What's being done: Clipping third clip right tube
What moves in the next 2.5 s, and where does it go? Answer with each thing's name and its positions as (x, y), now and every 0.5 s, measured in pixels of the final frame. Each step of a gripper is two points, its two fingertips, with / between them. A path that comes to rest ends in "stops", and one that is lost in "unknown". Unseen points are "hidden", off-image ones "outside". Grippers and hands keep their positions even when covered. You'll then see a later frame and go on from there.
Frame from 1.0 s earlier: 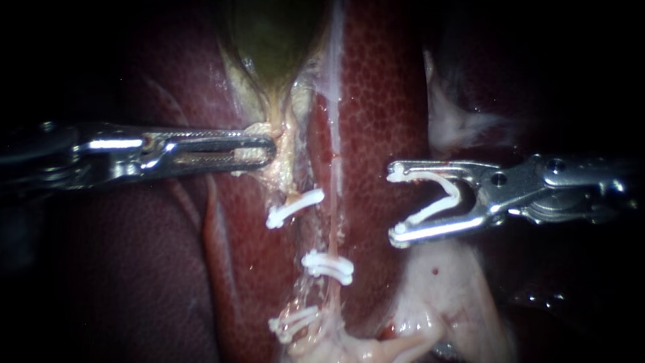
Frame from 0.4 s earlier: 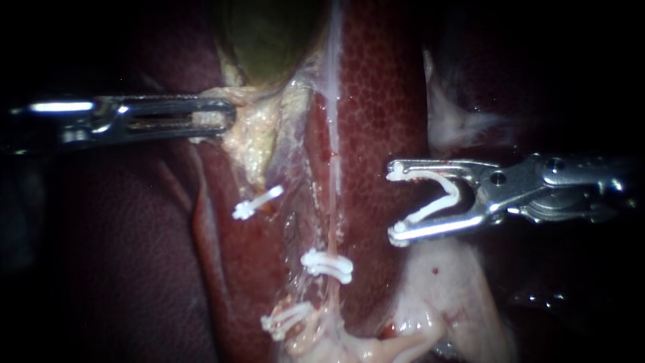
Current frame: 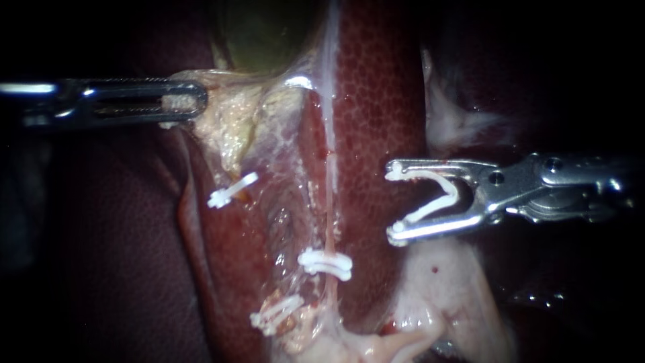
white surgical clip: (422, 201) (397, 207) (364, 222) (336, 226) (319, 231) (319, 227)
right gripper: (386, 166)/(389, 239) (367, 177)/(364, 243) (338, 200)/(335, 250) (314, 206)/(307, 252) (295, 215)/(289, 252) (292, 220)/(288, 241)

